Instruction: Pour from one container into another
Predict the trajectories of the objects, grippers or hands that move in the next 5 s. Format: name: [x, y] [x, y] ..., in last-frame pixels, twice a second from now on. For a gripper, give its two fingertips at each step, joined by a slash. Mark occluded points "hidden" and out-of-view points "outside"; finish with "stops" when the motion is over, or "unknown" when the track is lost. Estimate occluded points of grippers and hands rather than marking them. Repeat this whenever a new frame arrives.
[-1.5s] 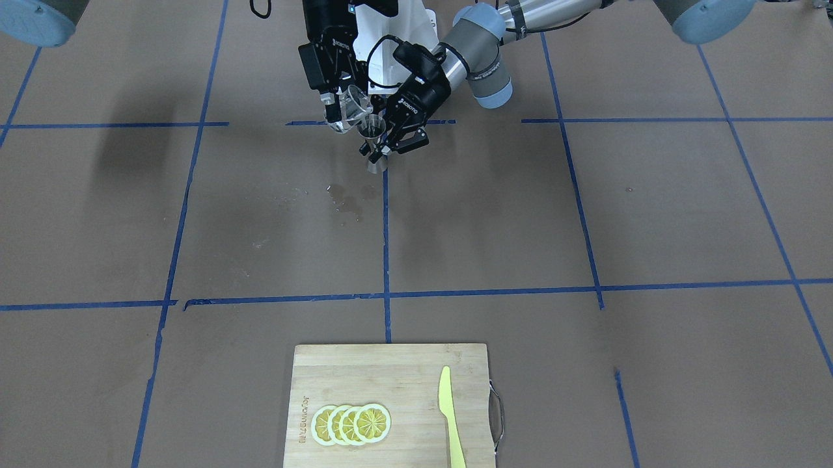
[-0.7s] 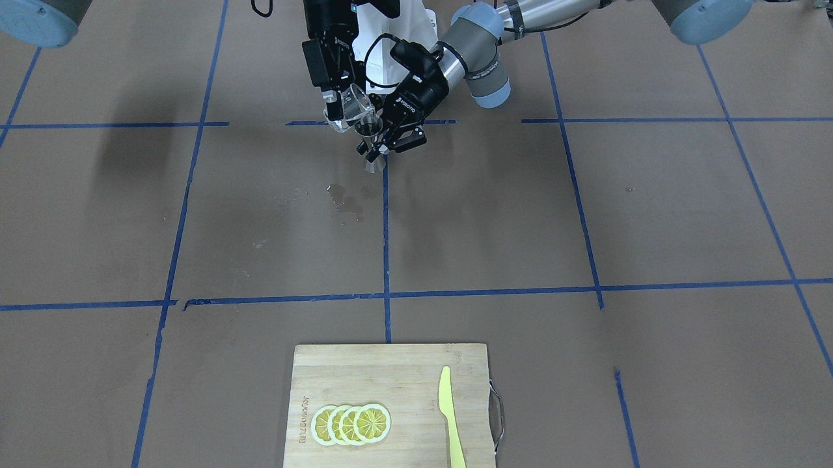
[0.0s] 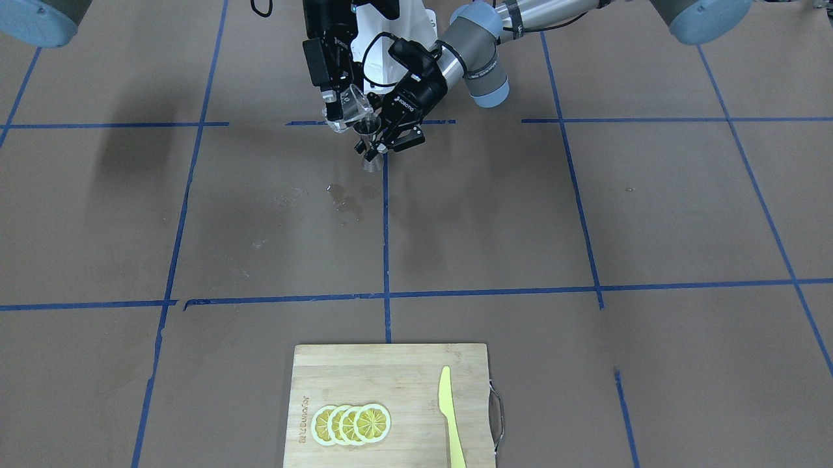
clear glass measuring cup: [346, 109] [346, 109] [345, 108] [346, 94] [332, 91] [297, 107] [261, 123] [241, 130] [230, 133] [221, 135] [223, 137]
steel jigger: [368, 142] [368, 142] [369, 142] [381, 141] [416, 142] [488, 147] [561, 152] [614, 160] [657, 170] [692, 180] [681, 181]
robot's left gripper: [366, 159]/[359, 153] [366, 159]/[359, 153] [366, 158]/[358, 152] [376, 162]/[368, 156] [421, 153]/[412, 147] [494, 163]/[484, 159] [559, 170]/[548, 166] [631, 180]/[620, 178] [687, 194]/[676, 193] [692, 198]/[682, 197] [680, 200]/[670, 200]
robot's right gripper: [352, 128]/[337, 124] [350, 129]/[335, 124] [354, 126]/[337, 122] [367, 108]/[341, 108] [344, 110]/[312, 114] [310, 131]/[276, 136] [276, 142]/[242, 145] [254, 151]/[221, 154] [240, 154]/[207, 157] stops

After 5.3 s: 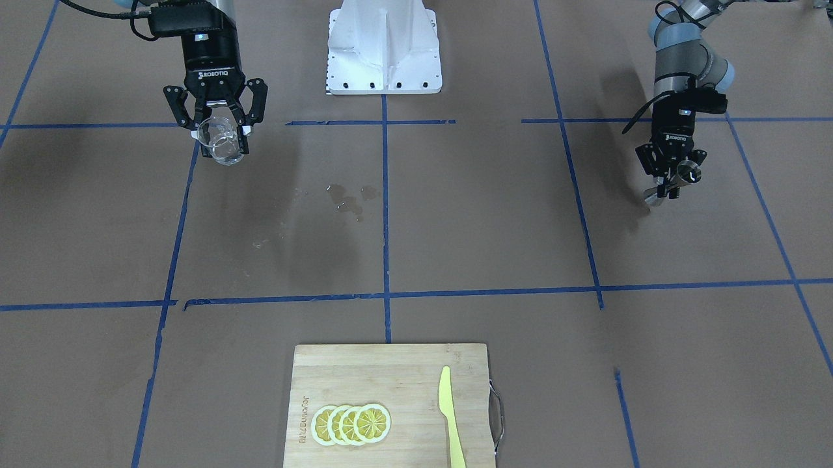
steel jigger: [674, 182] [655, 177] [637, 173] [632, 174] [628, 174] [625, 173] stops
robot's left gripper: [672, 199]/[663, 198] [651, 193]/[641, 192] [635, 191]/[625, 189] [628, 192]/[619, 191] [626, 192]/[617, 191] [623, 190]/[614, 189] [622, 190]/[612, 189] [621, 190]/[612, 189] [621, 190]/[611, 189] [626, 190]/[606, 187] [636, 185]/[595, 180]

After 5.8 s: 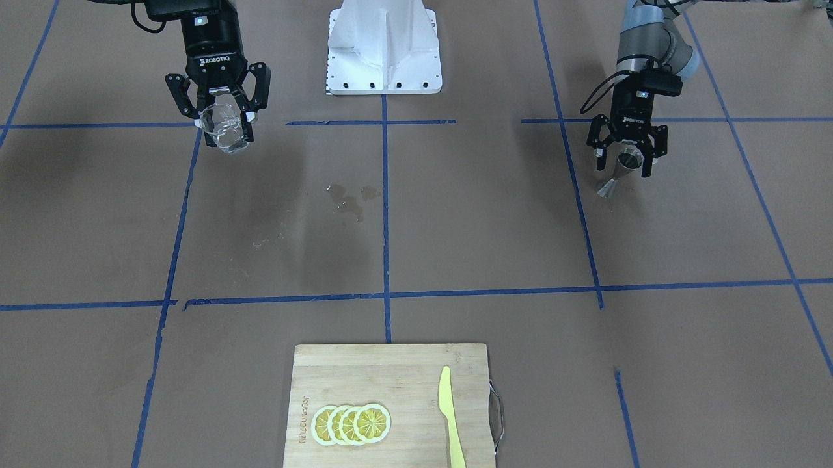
clear glass measuring cup: [225, 126] [225, 124] [225, 123] [224, 122] [222, 124] [219, 131] [215, 150] [211, 168] [205, 186] [190, 202] [178, 209]
robot's left gripper: [644, 178]/[602, 171] [640, 172]/[598, 165] [647, 162]/[606, 153] [640, 153]/[601, 140] [647, 144]/[609, 130] [687, 157]/[647, 143] [749, 185]/[703, 172] [792, 213]/[742, 201] [802, 226]/[753, 215] [813, 220]/[764, 207] [813, 221]/[765, 208]
robot's right gripper: [244, 145]/[211, 149] [244, 144]/[211, 149] [244, 142]/[211, 146] [244, 142]/[211, 146] [241, 145]/[208, 149] [238, 147]/[205, 150] [233, 154]/[200, 157] [228, 178]/[195, 179] [222, 204]/[190, 205] [208, 219]/[178, 218] [176, 231]/[149, 231]

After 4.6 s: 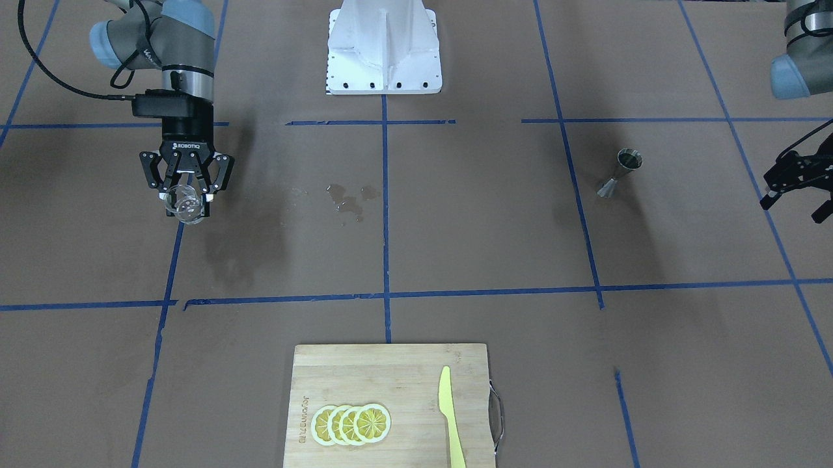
clear glass measuring cup: [187, 204] [177, 209] [167, 214] [166, 211] stops
robot's right gripper: [203, 221]/[173, 220] [174, 234]/[148, 234] [179, 229]/[154, 230] [179, 222]/[154, 223] [179, 219]/[154, 221] [180, 218]/[155, 220] [182, 218]/[157, 219] [181, 218]/[156, 219] [182, 218]/[156, 219] [185, 216]/[151, 217] [189, 210]/[143, 212]

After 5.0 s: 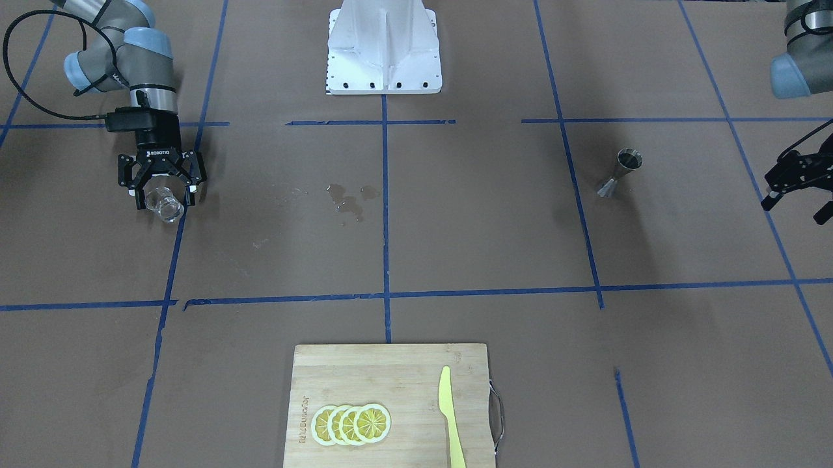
robot's left gripper: [815, 221]/[766, 208] [815, 221]/[766, 208] [815, 221]/[766, 208] [817, 221]/[768, 208] [822, 230]/[773, 219] outside/[807, 236] outside/[830, 233] outside/[816, 204] outside outside outside
robot's right gripper: [189, 210]/[143, 212] [181, 191]/[135, 195] [171, 165]/[124, 172] [155, 152]/[110, 158] [95, 163]/[48, 170] outside outside outside outside outside outside

